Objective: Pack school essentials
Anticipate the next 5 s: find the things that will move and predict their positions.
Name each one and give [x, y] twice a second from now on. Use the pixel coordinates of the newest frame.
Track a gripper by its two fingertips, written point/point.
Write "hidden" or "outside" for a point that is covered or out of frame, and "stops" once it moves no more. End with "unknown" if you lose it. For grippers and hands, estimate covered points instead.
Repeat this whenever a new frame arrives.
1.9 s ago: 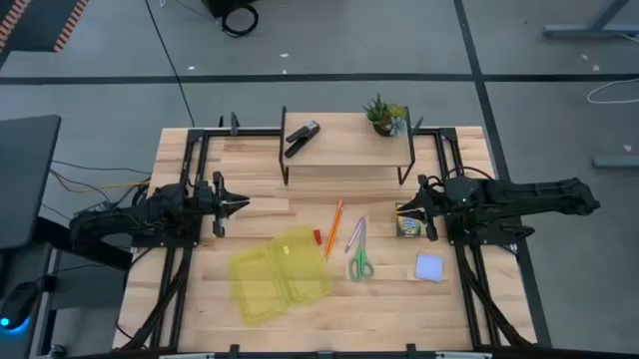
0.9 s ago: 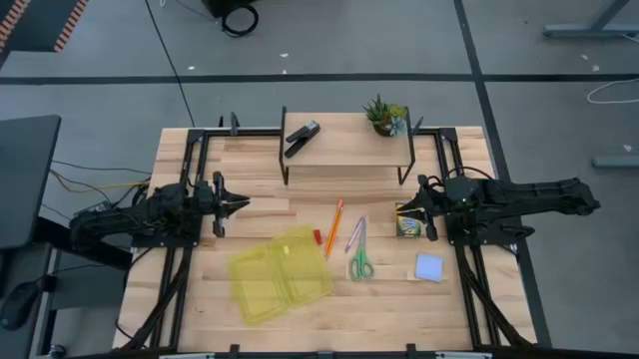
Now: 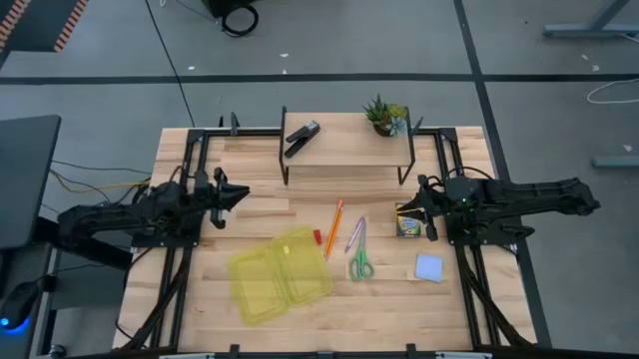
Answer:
robot's left gripper: [250, 188]/[250, 191] [251, 187]/[251, 189] [254, 182]/[254, 185] [270, 180]/[271, 185] [288, 183]/[290, 190] [301, 207]/[302, 214] [313, 215]/[314, 228] [327, 218]/[328, 231] [326, 223]/[327, 236] [318, 227]/[320, 239] [309, 230]/[311, 242]
robot's right gripper: [397, 215]/[397, 212] [397, 215]/[397, 212] [395, 211]/[394, 208] [392, 198]/[392, 194] [387, 201]/[387, 198] stops

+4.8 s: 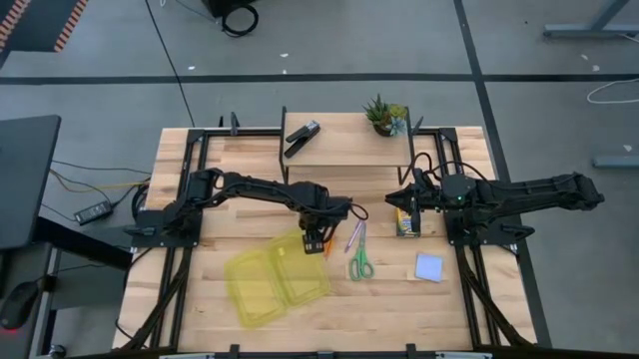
robot's left gripper: [312, 229]/[313, 241] [315, 227]/[316, 239] [325, 225]/[315, 233] [341, 218]/[332, 224] [343, 211]/[340, 221] [336, 216]/[340, 225] [324, 216]/[330, 224] [330, 214]/[336, 222] [331, 216]/[338, 224] [329, 217]/[335, 225] [325, 218]/[331, 225]

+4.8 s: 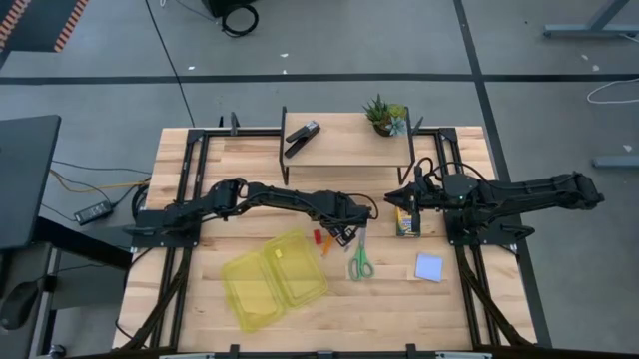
orange pencil with eraser cap: [333, 227] [333, 226] [332, 225] [332, 223] hidden hidden [312, 195] [312, 195] [311, 195] [314, 196] [318, 197]
small red eraser: [318, 236] [316, 235] [314, 234] [313, 232] [310, 227] hidden hidden [310, 225] hidden hidden hidden
robot's left gripper: [328, 217]/[334, 225] [324, 221]/[329, 226] [325, 225]/[329, 229] [328, 224]/[329, 225] [337, 205]/[337, 205] [332, 199]/[334, 201] [320, 208]/[322, 211] [328, 209]/[329, 209] [314, 203]/[314, 204] [309, 200]/[316, 209] [306, 202]/[312, 208]

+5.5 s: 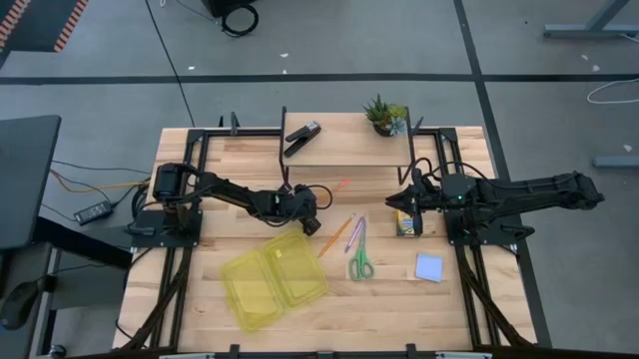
robot's left gripper: [308, 208]/[308, 209] [308, 208]/[309, 209] [314, 205]/[314, 205] [316, 199]/[320, 206] [323, 197]/[327, 206] [323, 200]/[327, 208] [322, 206]/[322, 208] stops

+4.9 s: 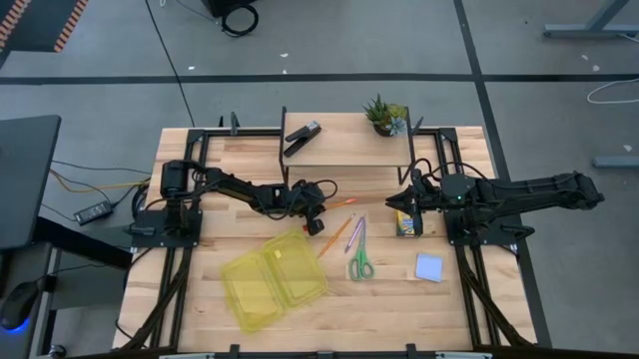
orange pencil with eraser cap: [327, 208] [328, 205] [329, 205] [328, 215] [328, 219] [327, 221] [326, 226] [326, 233] [318, 242] [317, 260] [307, 270]
robot's left gripper: [324, 209]/[324, 210] [324, 205]/[324, 206] [326, 206]/[326, 207] [324, 218]/[324, 219] [322, 220]/[322, 222] [322, 222]/[322, 223] [322, 224]/[322, 226] [320, 234]/[320, 235] [315, 243]/[315, 244] [311, 258]/[310, 259] [301, 266]/[301, 267]

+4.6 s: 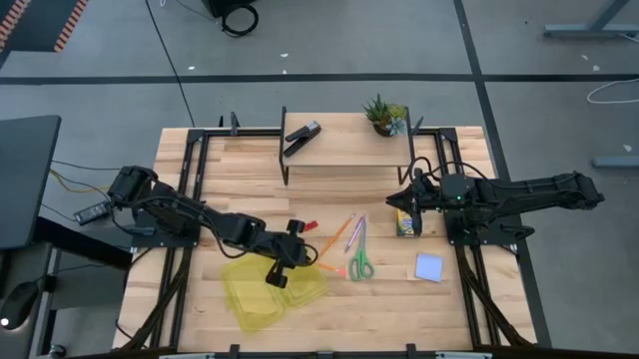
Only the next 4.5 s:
orange pencil with eraser cap: [316, 263] [305, 271] [299, 272] [299, 272] [299, 273] [296, 272] [289, 277] stops
robot's left gripper: [310, 260]/[309, 261] [299, 267]/[298, 269] [292, 269]/[291, 270] [292, 268]/[292, 269] [293, 268]/[293, 270] [294, 263]/[290, 270] [299, 249]/[297, 258] [324, 232]/[325, 239] [337, 232]/[340, 242] [335, 234]/[339, 244]

